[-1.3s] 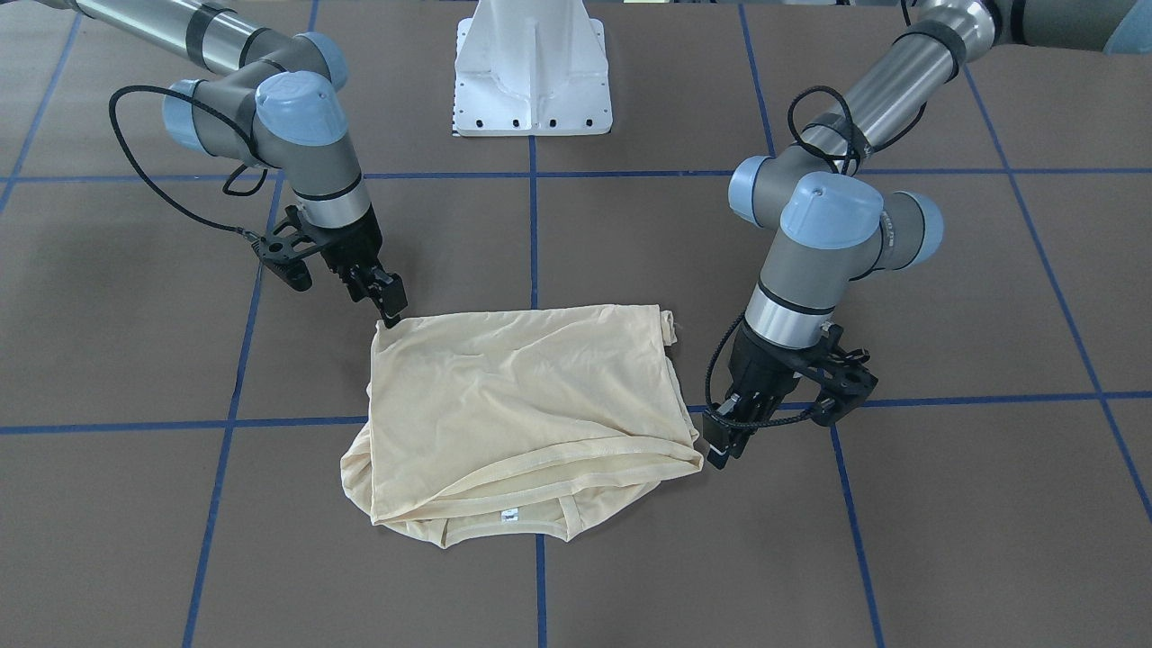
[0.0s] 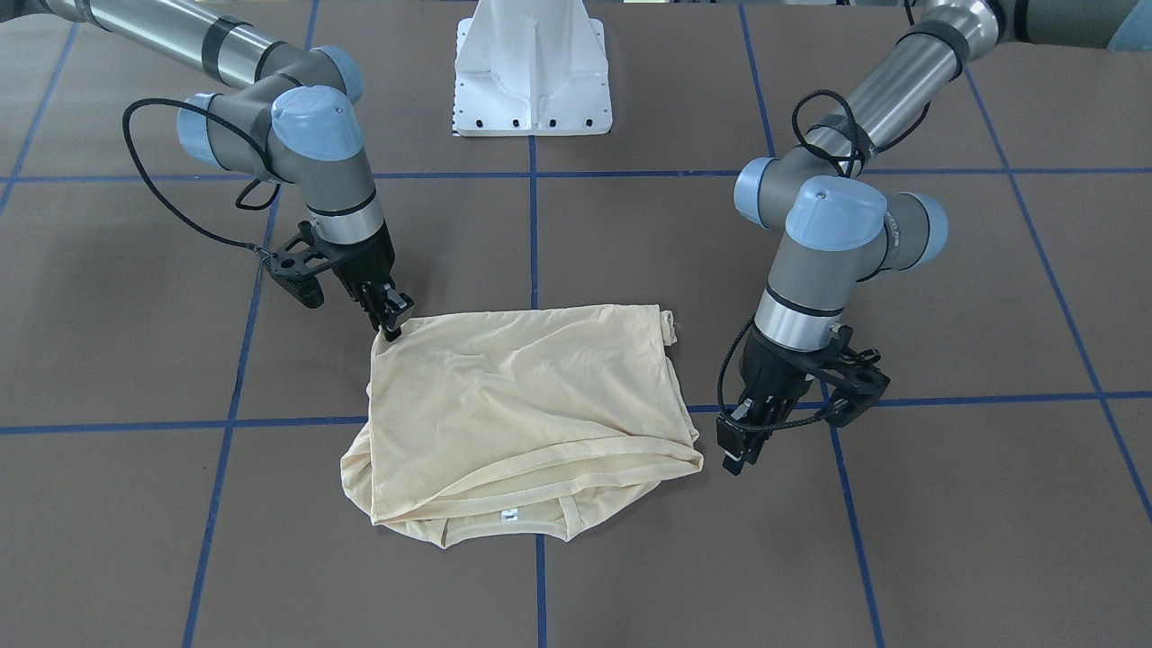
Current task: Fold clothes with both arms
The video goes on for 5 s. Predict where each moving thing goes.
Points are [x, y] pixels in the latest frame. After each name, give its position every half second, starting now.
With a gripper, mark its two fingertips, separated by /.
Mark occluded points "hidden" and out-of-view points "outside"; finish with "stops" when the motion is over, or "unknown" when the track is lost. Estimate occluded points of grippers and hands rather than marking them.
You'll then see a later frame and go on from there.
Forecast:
cream T-shirt: [517, 418] [488, 376] [459, 334] [434, 296] [434, 288] [434, 283] [434, 283] [434, 283] [434, 283] [446, 286] [476, 300]
robot's left gripper: [746, 462]/[731, 472] [750, 460]/[735, 470] [735, 439]/[719, 447] [698, 370]/[679, 375] [669, 297]/[647, 301] [628, 262]/[603, 270] [613, 260]/[587, 269] [604, 260]/[577, 269] [603, 270]/[580, 278] [600, 285]/[599, 285] [630, 325]/[629, 325]
robot's right gripper: [396, 338]/[379, 325] [387, 333]/[386, 332] [355, 265]/[354, 265] [390, 144]/[388, 143] [420, 103]/[392, 89] [405, 167]/[368, 141] [394, 244]/[357, 215] [390, 262]/[353, 231] stops

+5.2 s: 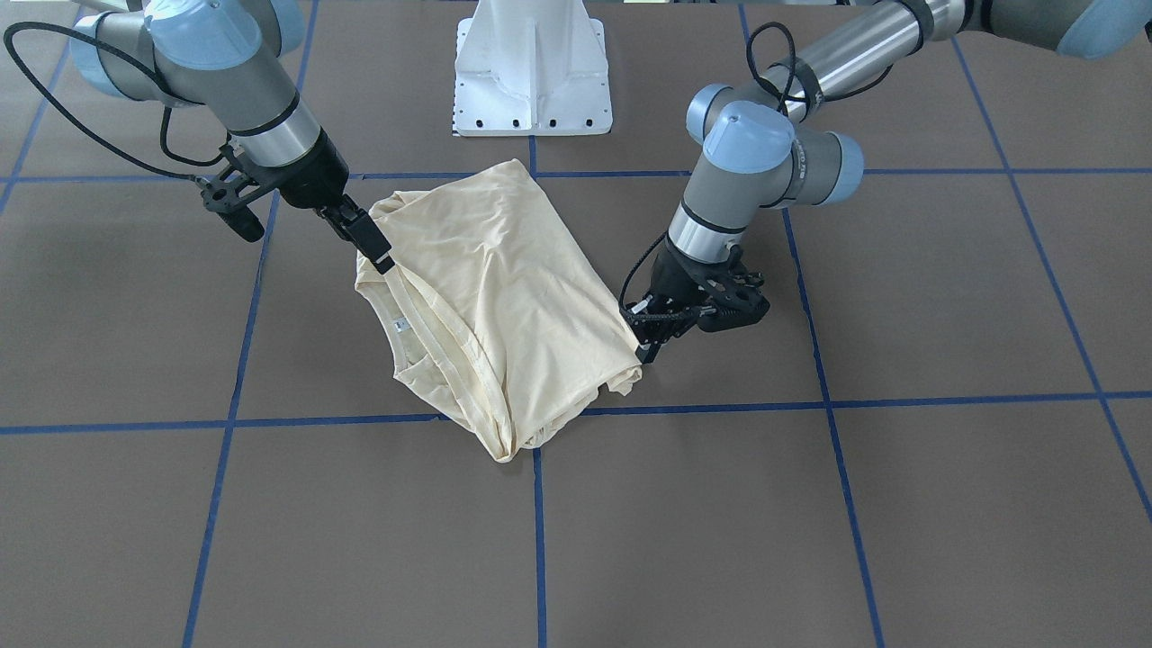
cream T-shirt: [497, 311] [510, 334] [524, 356] [536, 376] [536, 376] [536, 376] [536, 376] [536, 376] [532, 372] [525, 367] [512, 350]
robot's left gripper: [643, 360]/[641, 361] [640, 481]/[638, 481] [662, 504]/[634, 508] [682, 473]/[644, 475] [684, 465]/[646, 468] [683, 464]/[645, 467] [683, 464]/[645, 467] [682, 463]/[645, 467] [681, 460]/[643, 463] [673, 381]/[642, 385] [625, 256]/[587, 260]
robot's right gripper: [386, 268]/[350, 237] [388, 272]/[352, 240] [424, 289]/[386, 258] [468, 267]/[429, 241] [477, 262]/[440, 236] [472, 265]/[445, 245] [471, 263]/[448, 247] [464, 259]/[457, 253] [455, 251]/[454, 250] [428, 233]/[427, 232] [413, 205]/[412, 204]

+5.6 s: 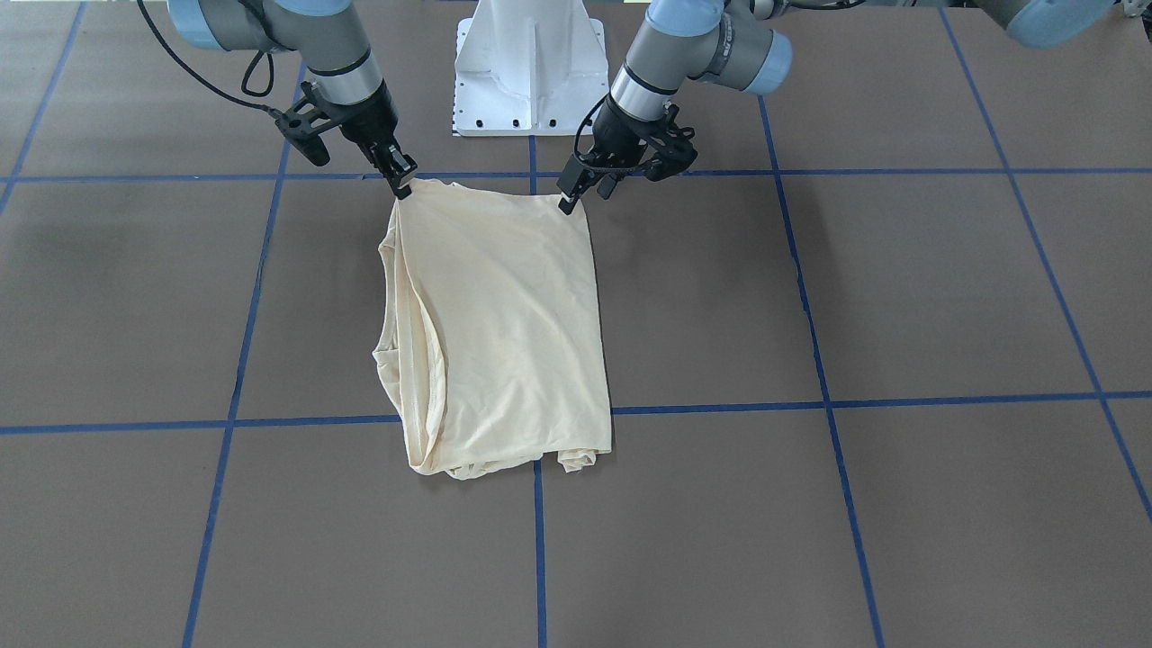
cream T-shirt: [495, 328] [495, 328] [495, 328] [495, 328] [488, 311] [482, 302] [486, 335] [491, 355] [496, 368] stops
robot's left gripper: [601, 199]/[565, 212] [594, 200]/[565, 213] [578, 201]/[565, 207] [573, 204]/[572, 205] [561, 175]/[560, 175] [568, 172]/[567, 173] [596, 269]/[595, 270] [603, 350]/[603, 351] [613, 403]/[610, 404] [681, 455]/[644, 474] [717, 449]/[671, 460]
robot's right gripper: [404, 196]/[403, 195] [405, 195]/[403, 194] [405, 195]/[404, 194] [405, 195]/[403, 194] [397, 181]/[396, 181] [376, 176]/[375, 175] [376, 261]/[376, 259] [386, 336]/[385, 334] [397, 391]/[395, 388] [390, 477]/[361, 442] [321, 496]/[273, 450]

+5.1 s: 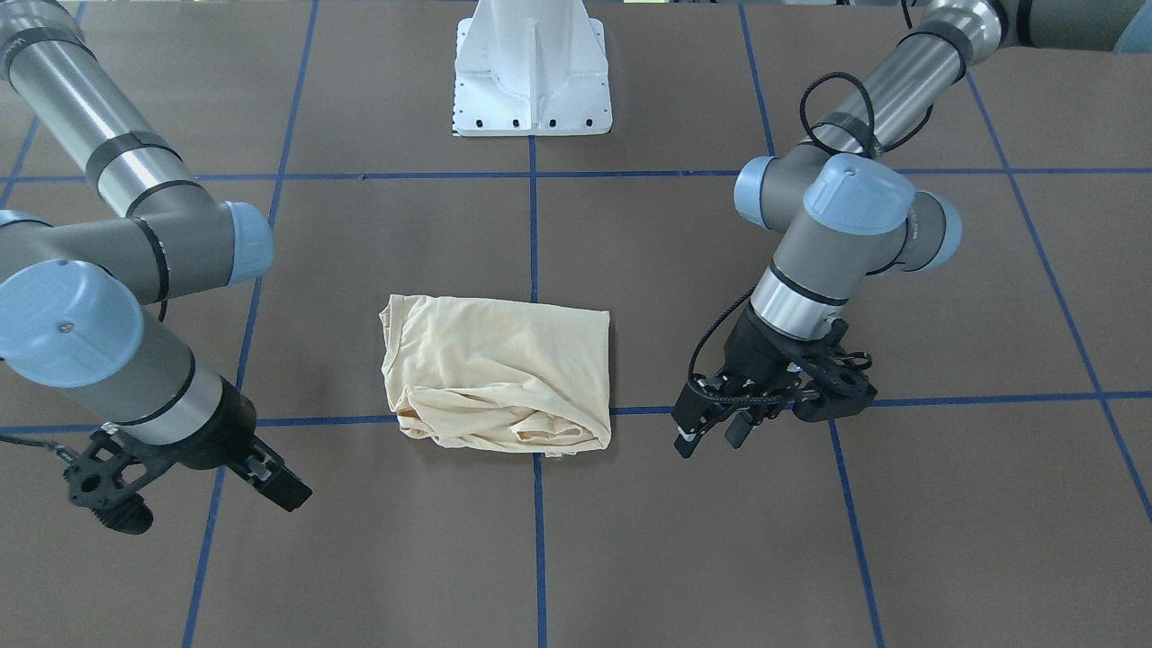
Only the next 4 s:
robot's left gripper: [728, 446]/[681, 454] [860, 415]/[806, 403] [1116, 360]/[1050, 335] outside outside outside outside outside outside
robot's right gripper: [302, 496]/[253, 451] [130, 482]/[70, 452] outside outside outside outside outside stops

